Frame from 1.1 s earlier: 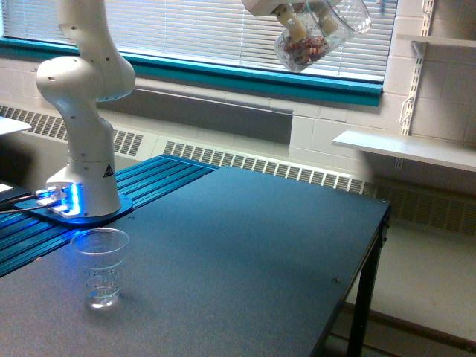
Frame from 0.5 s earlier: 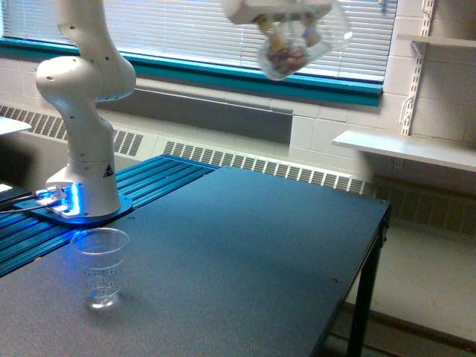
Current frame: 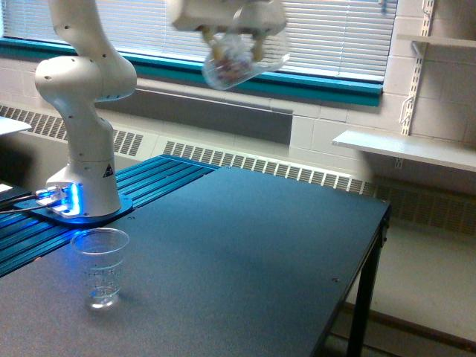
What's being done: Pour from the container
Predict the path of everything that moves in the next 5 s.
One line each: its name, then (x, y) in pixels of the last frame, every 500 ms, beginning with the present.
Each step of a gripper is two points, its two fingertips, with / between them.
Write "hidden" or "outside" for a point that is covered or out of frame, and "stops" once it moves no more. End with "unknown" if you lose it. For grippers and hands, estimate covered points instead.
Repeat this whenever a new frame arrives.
clear plastic pouring cup: (246, 49) (189, 68) (132, 87) (110, 135) (98, 166) (103, 177) (112, 182) (115, 184) (121, 193) (124, 197) (124, 197)
red and white wrapped candies: (232, 68) (180, 86) (129, 104) (115, 142) (109, 166) (114, 176) (122, 183) (126, 186) (133, 196) (133, 201) (123, 216)
gripper: (233, 59)/(237, 59) (164, 80)/(169, 81) (129, 96)/(134, 97) (116, 139)/(121, 139) (106, 161)/(110, 162) (114, 174)/(119, 175) (121, 175)/(125, 176) (124, 178)/(127, 179) (128, 187)/(131, 188) (133, 189)/(136, 190) (131, 191)/(134, 191)

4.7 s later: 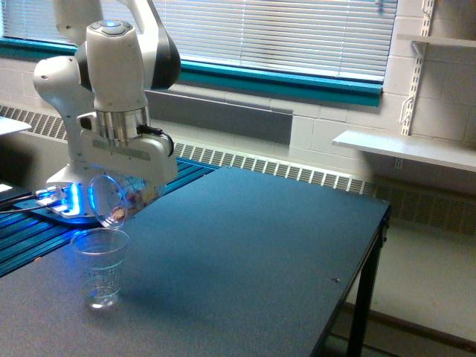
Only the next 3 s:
red and white wrapped candies: (132, 203) (116, 225) (103, 285) (103, 286) (101, 288) (98, 291) (96, 293)

